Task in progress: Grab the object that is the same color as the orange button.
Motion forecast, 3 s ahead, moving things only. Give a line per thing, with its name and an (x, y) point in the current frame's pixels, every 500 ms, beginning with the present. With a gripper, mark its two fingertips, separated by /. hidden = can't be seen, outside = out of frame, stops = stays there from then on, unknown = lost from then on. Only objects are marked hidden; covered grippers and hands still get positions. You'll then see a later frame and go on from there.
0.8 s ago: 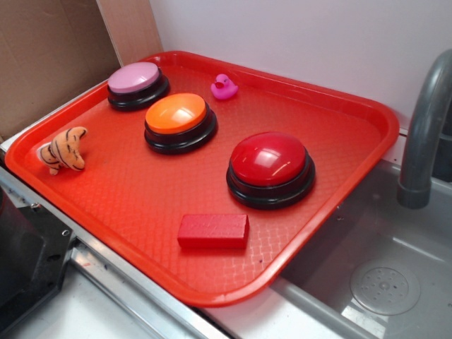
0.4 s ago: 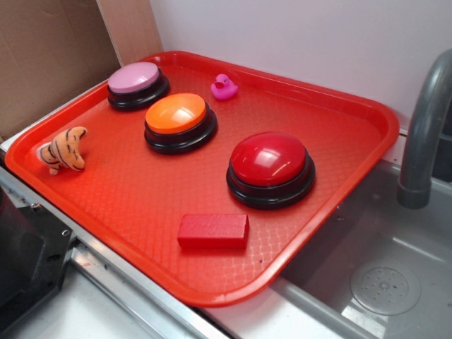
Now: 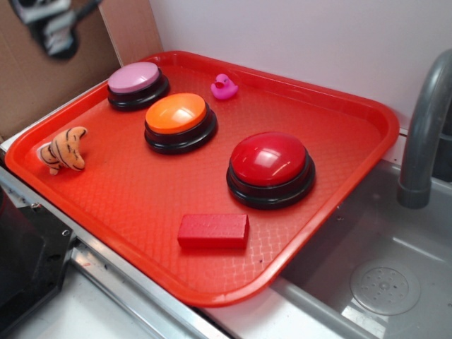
orange striped plush tiger: (63, 150) (63, 150) (63, 150) (62, 153) (61, 155) (30, 133) (11, 120)
robot's right gripper: (33, 32)/(52, 56) (27, 103)/(12, 136) (29, 124)/(20, 150) (63, 135)/(60, 162) (72, 158)/(75, 186) (59, 151)/(74, 169) outside/(27, 77)

